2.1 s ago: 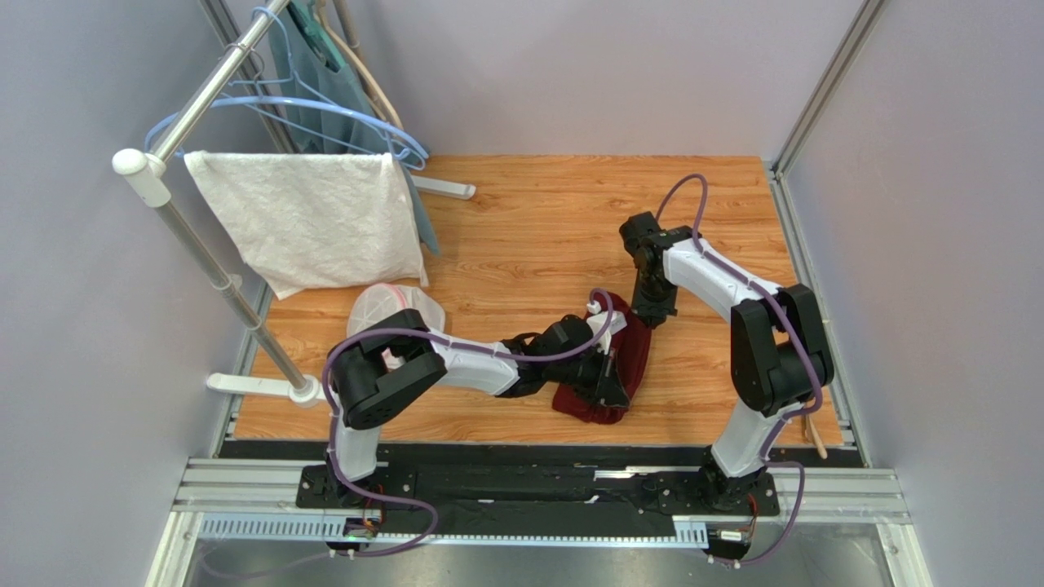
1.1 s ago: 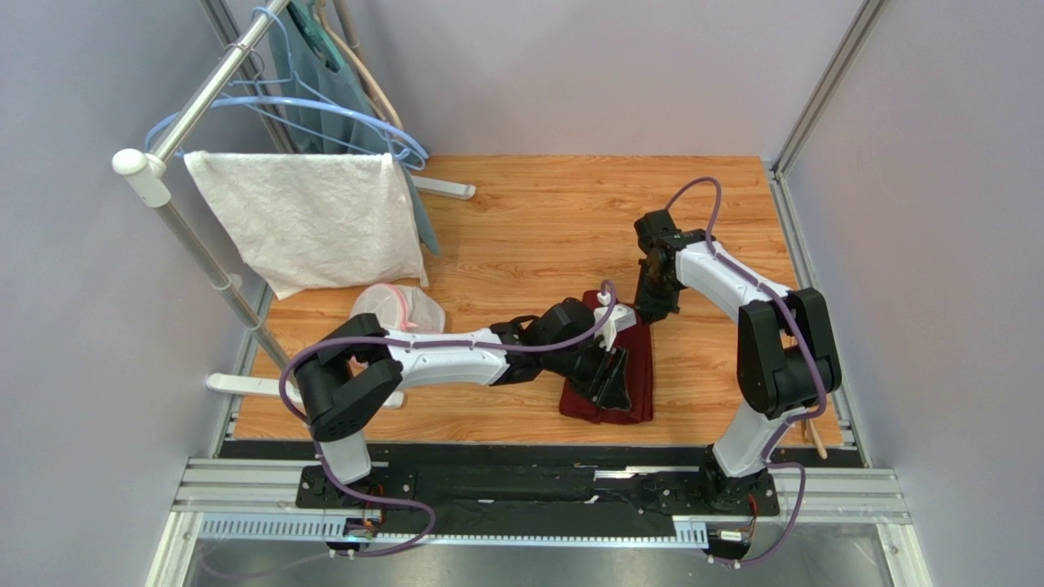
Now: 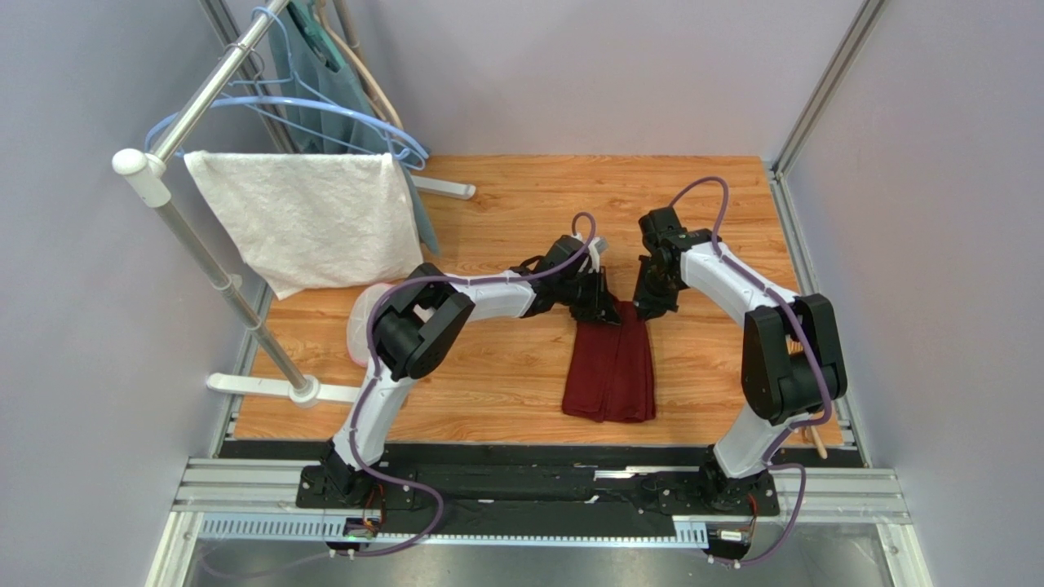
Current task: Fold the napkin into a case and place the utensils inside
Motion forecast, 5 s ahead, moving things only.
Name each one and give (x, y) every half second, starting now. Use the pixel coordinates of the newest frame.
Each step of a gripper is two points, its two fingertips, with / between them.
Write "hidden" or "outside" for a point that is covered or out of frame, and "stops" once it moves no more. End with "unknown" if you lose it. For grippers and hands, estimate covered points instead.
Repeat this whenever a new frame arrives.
robot's left gripper: (620, 322)/(620, 322) (620, 323)/(620, 323) (604, 318)/(604, 318) (587, 330)/(587, 330) (602, 328)/(602, 328) (593, 335)/(593, 335) (577, 337)/(577, 337) (571, 341)/(571, 341) (573, 341)/(573, 341) (563, 343)/(573, 342) (566, 341)/(591, 336)
robot's right gripper: (642, 317)/(642, 317) (619, 313)/(619, 313) (621, 314)/(621, 314) (621, 309)/(621, 309) (609, 314)/(609, 314) (606, 317)/(606, 317) (607, 319)/(607, 319) (605, 317)/(605, 317) (589, 317)/(590, 318) (577, 318)/(589, 324) (568, 313)/(580, 322)

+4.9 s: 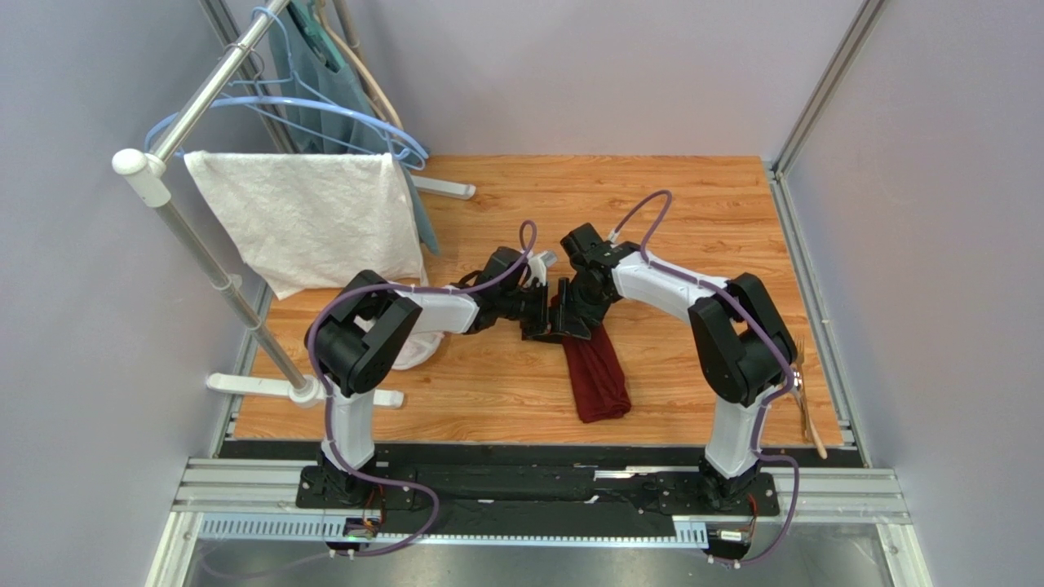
dark red napkin: (594, 362) (609, 358) (614, 355) (609, 349) (610, 346) (612, 341) (612, 339) (609, 339) (608, 339) (607, 341) (598, 339)
robot's left gripper: (563, 341)/(589, 336) (576, 341)/(595, 339) (580, 340)/(593, 339) (534, 351)/(542, 350) (514, 294)/(518, 292) (551, 298)/(552, 298) (570, 304)/(570, 304) (570, 303)/(570, 303) (571, 302)/(571, 302) (564, 290)/(564, 290) (569, 275)/(570, 274)
robot's right gripper: (568, 314)/(581, 323) (574, 312)/(585, 321) (574, 311)/(586, 319) (564, 309)/(583, 312) (568, 313)/(586, 311) (583, 295)/(587, 294) (587, 292)/(588, 292) (583, 291)/(584, 291) (575, 312)/(578, 312) (564, 318)/(582, 318) (546, 311)/(563, 308)

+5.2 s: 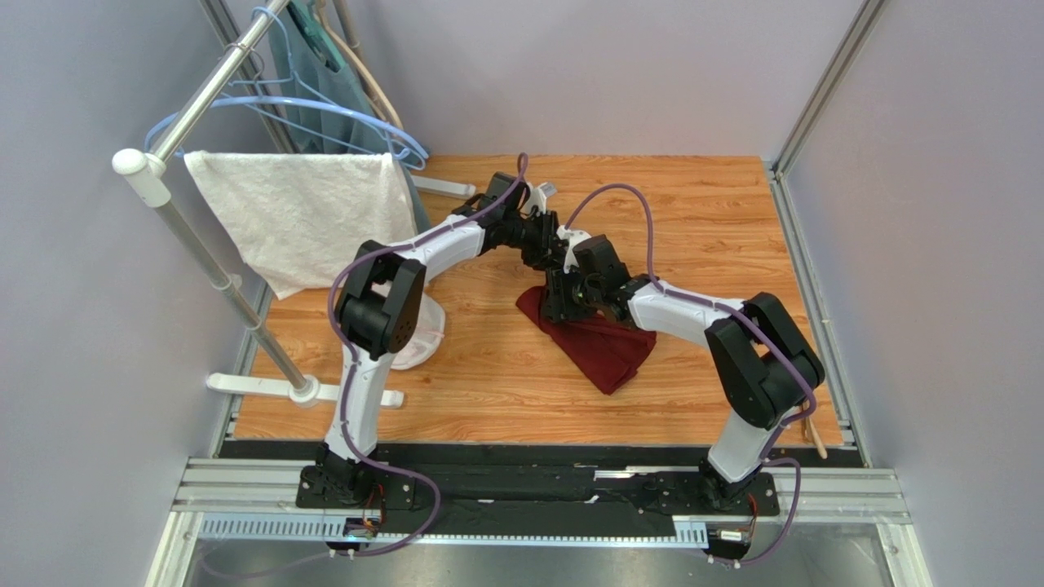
dark red napkin: (594, 338) (592, 341) (589, 346) (587, 349) (582, 356) (581, 361) (584, 364) stops
robot's left gripper: (574, 271)/(578, 269) (569, 304)/(569, 304) (562, 315)/(562, 315) (563, 309)/(563, 309) (561, 301)/(561, 301) (550, 319)/(550, 319) (574, 381)/(574, 381) (574, 384)/(574, 384) stops
robot's right gripper: (543, 312)/(560, 308) (544, 313)/(562, 309) (576, 287)/(599, 292) (606, 306)/(623, 313) (596, 343)/(609, 350) (590, 349)/(603, 356) (589, 352)/(602, 360) (594, 346)/(611, 355) (587, 354)/(608, 365) (573, 373)/(589, 385) (579, 367)/(602, 377)

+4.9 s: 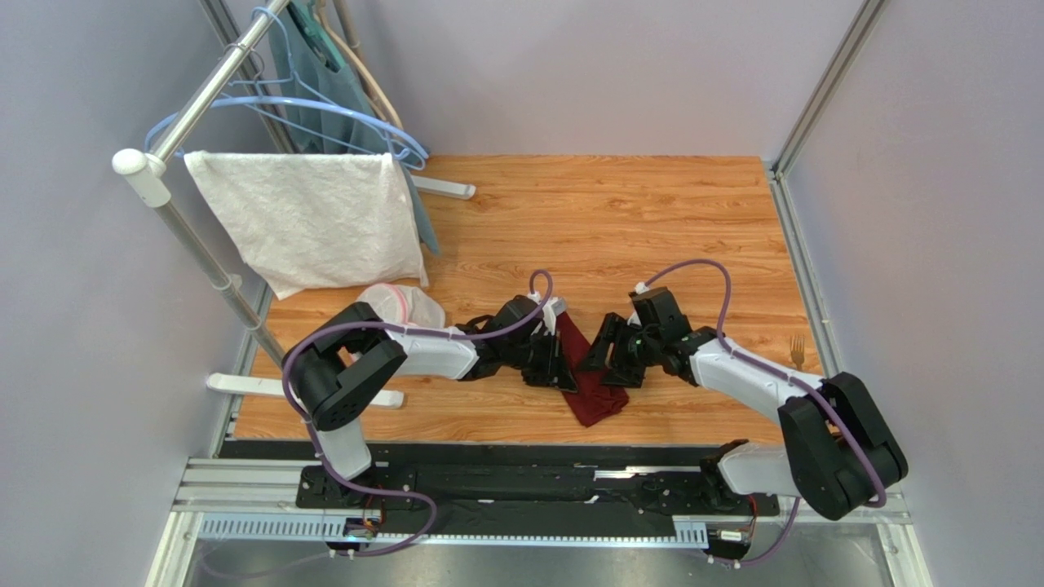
dark red napkin: (586, 369) (587, 369) (587, 370) (585, 370) (575, 370) (573, 369) (571, 369) (570, 369) stops
robot's left gripper: (576, 389)/(576, 389) (574, 393)/(574, 393) (573, 394)/(573, 394) (574, 394)/(574, 394) (575, 395)/(575, 395) (567, 398)/(567, 398) (551, 397)/(551, 397) (560, 398)/(560, 398) (542, 394)/(542, 394) (555, 342)/(555, 342) (545, 352)/(545, 352)
robot's right gripper: (578, 368)/(599, 379) (587, 386)/(614, 385) (586, 394)/(614, 384) (600, 383)/(603, 382) (577, 387)/(577, 387) (576, 397)/(576, 397) (574, 395)/(574, 395) (565, 397)/(565, 397) (548, 400)/(564, 399) (541, 398)/(563, 397) (555, 375)/(575, 378)

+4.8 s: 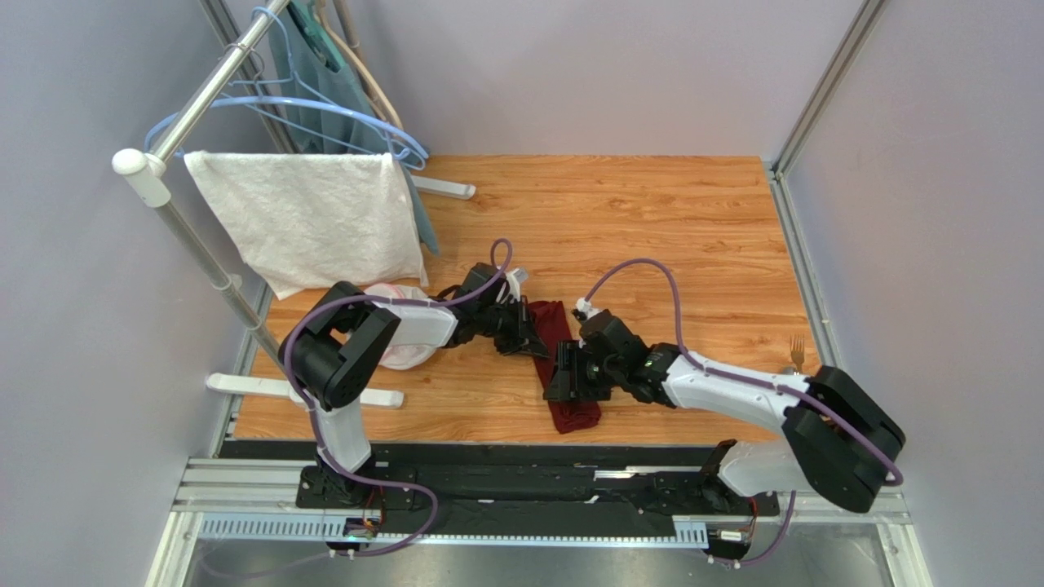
robot's left gripper: (547, 353)/(547, 353) (545, 351)/(545, 351) (546, 348)/(546, 348) (544, 350)/(544, 350) (540, 341)/(543, 340) (527, 298)/(538, 298) (523, 309)/(528, 309) (526, 320)/(530, 320) (530, 322)/(530, 322) (531, 321)/(531, 321) (519, 319)/(525, 318)
robot's right gripper: (546, 395)/(569, 395) (555, 374)/(555, 374) (539, 389)/(539, 389) (546, 406)/(547, 406) (552, 416)/(552, 416) (551, 338)/(568, 340) (545, 319)/(561, 322) (543, 312)/(551, 313) (545, 314)/(546, 314) (533, 311)/(536, 311) (526, 306)/(537, 308)

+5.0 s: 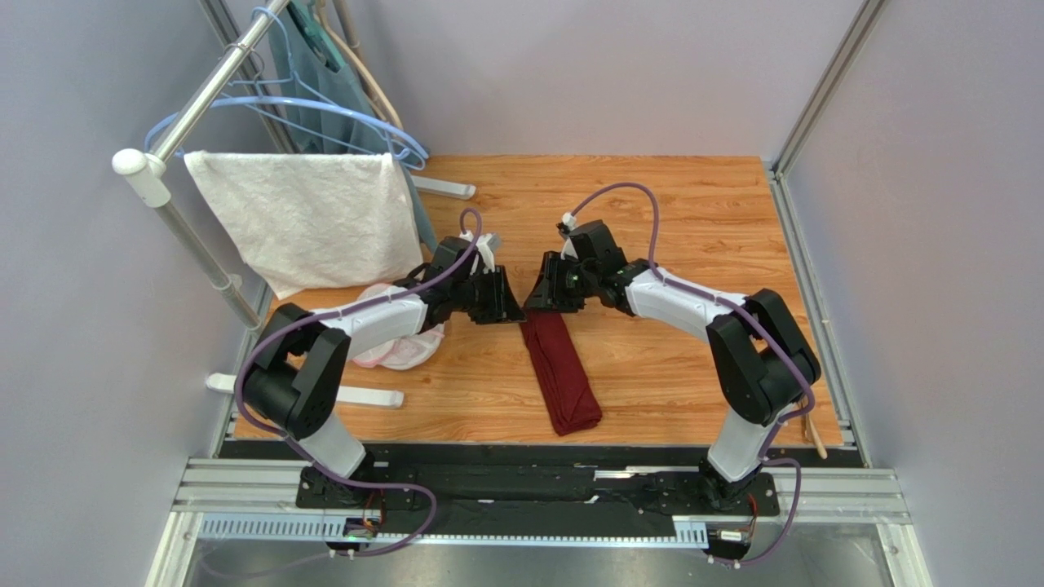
robot's left gripper: (519, 319)/(525, 318) (515, 314)/(531, 309) (527, 306)/(543, 301) (534, 312)/(534, 312) (540, 310)/(540, 310) (539, 309)/(539, 309) (540, 308)/(540, 308) (528, 308)/(536, 302) (534, 315)/(535, 316) (532, 327)/(539, 329) (532, 328)/(532, 328)
robot's right gripper: (526, 306)/(537, 307) (539, 318)/(556, 319) (550, 319)/(569, 317) (530, 327)/(546, 323) (528, 315)/(544, 310) (534, 316)/(543, 313) (533, 317)/(542, 315) (545, 318)/(545, 318) stops

